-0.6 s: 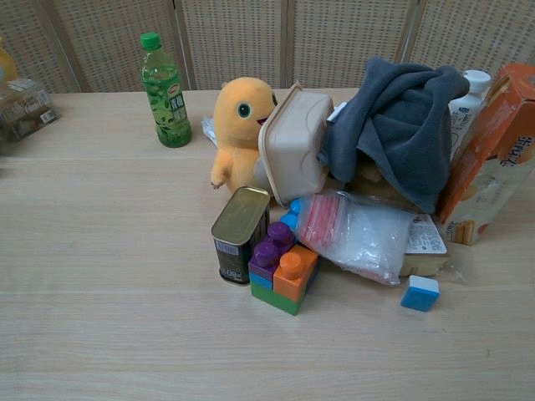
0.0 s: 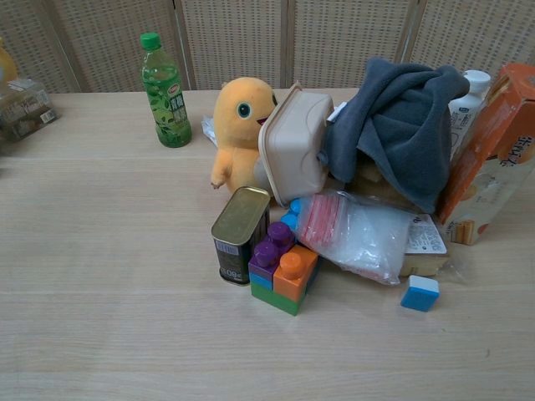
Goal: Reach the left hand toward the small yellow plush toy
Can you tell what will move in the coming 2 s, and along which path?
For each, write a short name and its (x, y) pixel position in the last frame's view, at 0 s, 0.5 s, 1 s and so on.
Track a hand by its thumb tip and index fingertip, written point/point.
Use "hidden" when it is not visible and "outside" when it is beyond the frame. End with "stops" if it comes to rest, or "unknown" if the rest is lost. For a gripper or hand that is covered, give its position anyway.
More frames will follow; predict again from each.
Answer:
yellow plush toy: (246, 139) (246, 139) (246, 139) (240, 139) (229, 137)
left robot hand: outside (89, 152)/(135, 74) (213, 137)/(261, 52) (238, 151)/(274, 81) (238, 144)/(254, 88)

